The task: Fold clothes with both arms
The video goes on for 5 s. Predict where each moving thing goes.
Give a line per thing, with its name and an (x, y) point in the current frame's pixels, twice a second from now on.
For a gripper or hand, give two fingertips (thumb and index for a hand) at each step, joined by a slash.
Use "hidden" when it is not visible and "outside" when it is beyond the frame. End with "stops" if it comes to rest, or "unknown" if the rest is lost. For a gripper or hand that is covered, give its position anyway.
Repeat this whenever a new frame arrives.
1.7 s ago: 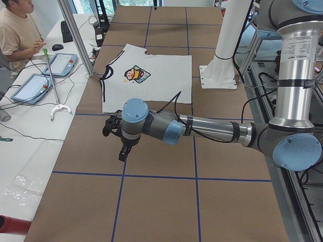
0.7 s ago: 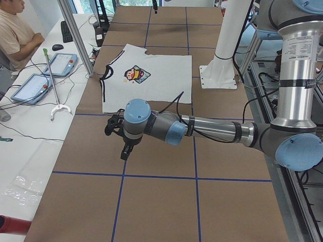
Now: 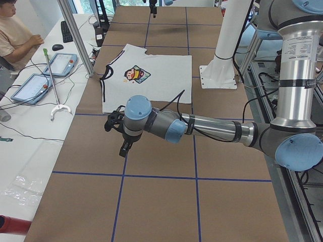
hand on the left: (39, 35)/(44, 40) (40, 37)/(44, 41) (40, 39)/(44, 42) (40, 41)/(43, 42) (40, 41)/(43, 42) (40, 41)/(43, 42) (40, 41)/(43, 43) (40, 41)/(43, 43) (40, 41)/(43, 43) (39, 42)/(42, 43) (37, 42)/(40, 43)
robot's left gripper: (124, 153)/(133, 137) (126, 153)/(135, 137) (126, 152)/(135, 136) (125, 150)/(135, 135) (125, 150)/(135, 135) (125, 150)/(135, 135) (125, 150)/(135, 134) (125, 149)/(135, 134) (125, 149)/(135, 134) (126, 147)/(136, 132) (124, 142)/(133, 127)
robot's right gripper: (156, 18)/(153, 14) (147, 26)/(145, 21) (135, 36)/(136, 31) (127, 44)/(130, 39) (125, 46)/(128, 42) (126, 46)/(128, 44) (127, 45)/(127, 45) (125, 51)/(125, 51) (121, 56)/(121, 56) (119, 55)/(119, 55) (117, 56)/(120, 53)

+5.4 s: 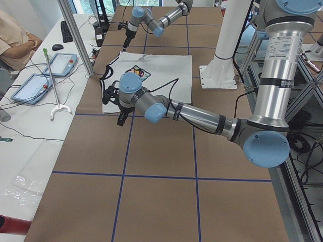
robot's left gripper: (122, 126)/(129, 111) (120, 106)/(125, 93) (110, 106)/(113, 94) (104, 109)/(106, 99) (104, 113)/(106, 104) (106, 114)/(108, 106) (107, 113)/(107, 110) (106, 110)/(106, 110) (103, 95)/(103, 95) (110, 87)/(110, 86) (109, 85)/(109, 85)
robot's right gripper: (123, 52)/(126, 48) (134, 48)/(137, 44) (137, 47)/(140, 44) stops

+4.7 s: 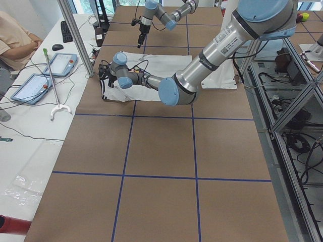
robot's left gripper: (110, 86)/(110, 85) (109, 86)/(109, 86) (110, 86)/(110, 85) (111, 85)/(112, 80) (122, 78)/(123, 72) (138, 77)/(139, 70) (142, 78)/(143, 70) stops
robot's right gripper: (139, 48)/(142, 45) (139, 49)/(142, 45) (139, 49)/(142, 45) (139, 49)/(142, 46) (143, 52)/(147, 49) (164, 53)/(168, 49) (184, 55)/(189, 51) (187, 55)/(192, 52) (188, 57)/(194, 54) stops

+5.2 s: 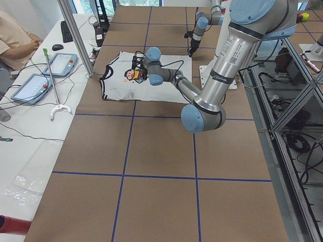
robot's left gripper: (143, 79)/(144, 71) (144, 78)/(145, 70) (155, 77)/(154, 69) (169, 83)/(168, 76) (179, 93)/(177, 85) (188, 99)/(185, 92) (191, 102)/(188, 95) (191, 103)/(188, 98) (192, 102)/(189, 97) (192, 103)/(190, 98) (192, 102)/(191, 100)

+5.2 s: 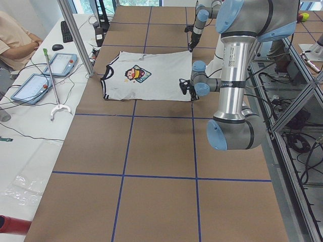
white printed T-shirt: (148, 77) (151, 76) (152, 76) (146, 77) (140, 77) (137, 78) (135, 79) stops
robot's left gripper: (192, 100)/(192, 100) (196, 92)/(196, 92) (201, 81)/(201, 81) (181, 80)/(181, 80) (148, 85)/(148, 84) (131, 90)/(131, 90) (124, 94)/(124, 94) (120, 98)/(120, 98) (120, 99)/(120, 99) (119, 98)/(119, 98) (116, 99)/(116, 96)
robot's right gripper: (191, 52)/(191, 52) (191, 52)/(191, 51) (193, 46)/(193, 46) (180, 45)/(180, 45) (155, 44)/(155, 44) (141, 46)/(141, 46) (134, 49)/(134, 49) (131, 52)/(131, 52) (130, 50)/(130, 50) (130, 51)/(130, 51) (128, 53)/(130, 51)

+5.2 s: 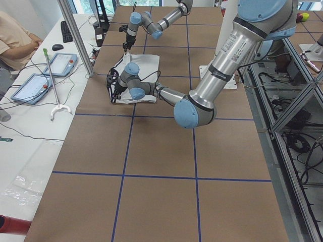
white printed T-shirt: (134, 79) (134, 79) (134, 79) (134, 79) (134, 79) (135, 78) (142, 76) (148, 73) (155, 71) (167, 68) (175, 67)
robot's left gripper: (114, 98)/(114, 95) (114, 93)/(115, 89) (116, 89)/(117, 85) (117, 88)/(117, 84) (117, 88)/(117, 84) (116, 88)/(117, 84) (117, 87)/(117, 83) (117, 87)/(117, 82) (126, 80)/(127, 74) (145, 75)/(144, 64) (159, 76)/(155, 65)
robot's right gripper: (126, 52)/(130, 50) (135, 50)/(139, 48) (151, 52)/(157, 50) (156, 55)/(162, 54) (156, 58)/(161, 57) (155, 58)/(160, 57) (157, 58)/(157, 57) (160, 53)/(160, 53) (178, 47)/(178, 47) (200, 44)/(200, 44) (199, 44)/(202, 41)

